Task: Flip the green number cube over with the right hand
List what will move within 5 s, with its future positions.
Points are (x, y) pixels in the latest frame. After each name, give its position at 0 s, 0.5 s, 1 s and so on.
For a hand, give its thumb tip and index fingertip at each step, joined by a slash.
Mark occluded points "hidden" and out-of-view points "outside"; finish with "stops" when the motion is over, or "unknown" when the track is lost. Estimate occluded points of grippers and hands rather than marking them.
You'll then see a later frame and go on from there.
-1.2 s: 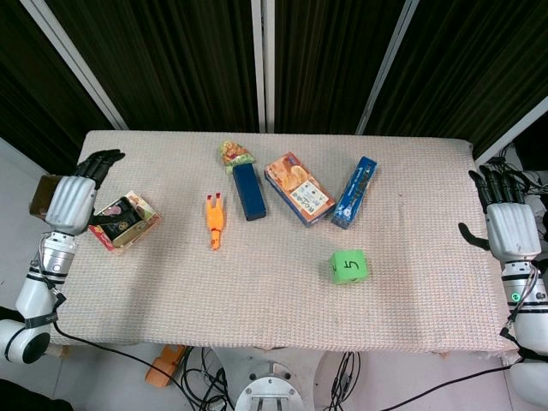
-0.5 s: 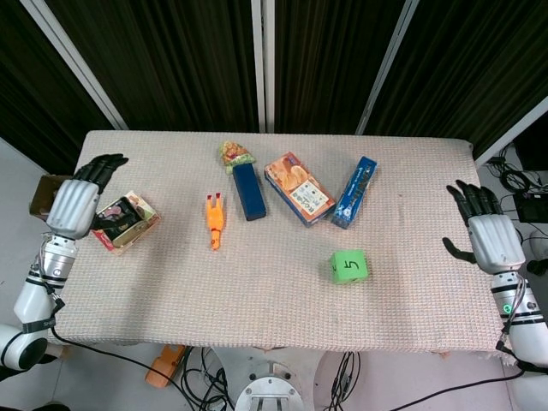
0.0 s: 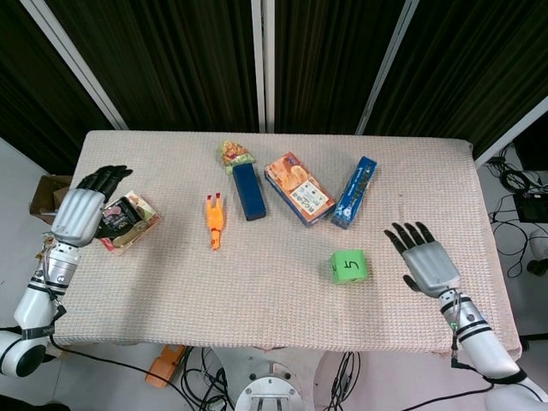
green number cube: (348, 266) (347, 266) (342, 263) (337, 261) (344, 263) (356, 267) (359, 266) (358, 265) (350, 264) (336, 263) (334, 270)
left robot hand: (127, 230)/(133, 170) (118, 246)/(119, 193) (118, 253)/(119, 201) (119, 255)/(120, 202) (121, 256)/(122, 203) (123, 256)/(124, 203) (123, 255)/(124, 202) (123, 255)/(124, 202) (123, 257)/(124, 203) (124, 257)/(126, 204) (126, 256)/(129, 204)
right robot hand: (404, 276)/(384, 230) (360, 282)/(339, 239) (344, 277)/(326, 233) (340, 275)/(330, 236) (348, 278)/(346, 245) (362, 286)/(357, 248) (365, 286)/(354, 240) (361, 278)/(343, 232) (349, 279)/(329, 234) (336, 279)/(319, 236) (339, 285)/(327, 253)

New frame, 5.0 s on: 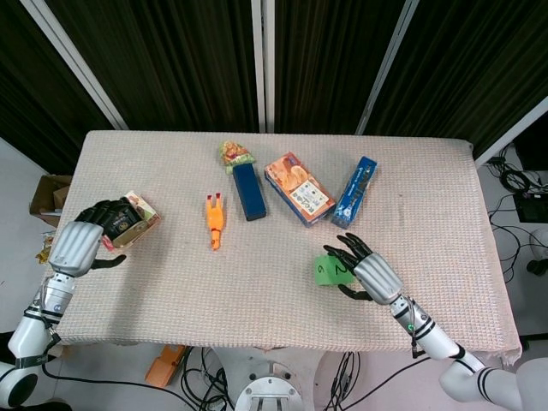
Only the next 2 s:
green number cube: (334, 270) (348, 275) (359, 278) stops
left robot hand: (126, 256)/(129, 204) (131, 258)/(135, 206) (131, 259)/(135, 206) (121, 261)/(123, 208) (104, 266)/(104, 214)
right robot hand: (339, 285)/(327, 253) (360, 287)/(349, 256) (378, 285)/(368, 253) (412, 283)/(405, 244) (464, 278)/(461, 235)

